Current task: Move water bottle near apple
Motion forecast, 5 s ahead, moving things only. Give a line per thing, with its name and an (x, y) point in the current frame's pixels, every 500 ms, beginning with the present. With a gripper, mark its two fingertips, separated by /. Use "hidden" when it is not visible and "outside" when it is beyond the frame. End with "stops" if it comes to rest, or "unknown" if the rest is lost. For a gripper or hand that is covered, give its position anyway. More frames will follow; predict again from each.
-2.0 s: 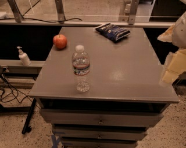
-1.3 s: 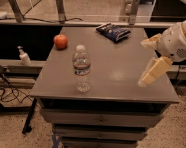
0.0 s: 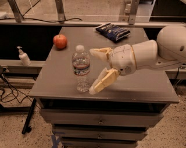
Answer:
clear plastic water bottle: (81, 69) (81, 68) (81, 67) (84, 64) (90, 58) (93, 53) (92, 49) (90, 39) (82, 25) (74, 18) (69, 19)
robot gripper with yellow fingers: (90, 51)/(92, 92) (86, 54)/(85, 83) (82, 57)/(78, 75) (85, 56)/(80, 72) (90, 50)/(86, 65) (93, 45)/(89, 59) (93, 41)/(88, 55) (90, 32)/(85, 44) (82, 19)/(76, 29) (74, 13)/(67, 22) (69, 14)/(62, 22)

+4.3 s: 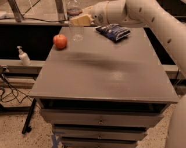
clear plastic water bottle: (76, 18) (71, 19) (69, 20) (70, 24) (70, 28) (71, 30) stops
robot gripper with yellow fingers: (75, 12)/(69, 21) (71, 14)/(64, 22) (69, 16)/(63, 23) (70, 20)/(64, 27) (70, 23)/(65, 30) (71, 24)/(65, 33) (71, 25)/(66, 34) (72, 24)/(67, 35) (74, 22)/(67, 39) (80, 20)/(70, 40) (91, 18)/(78, 39)

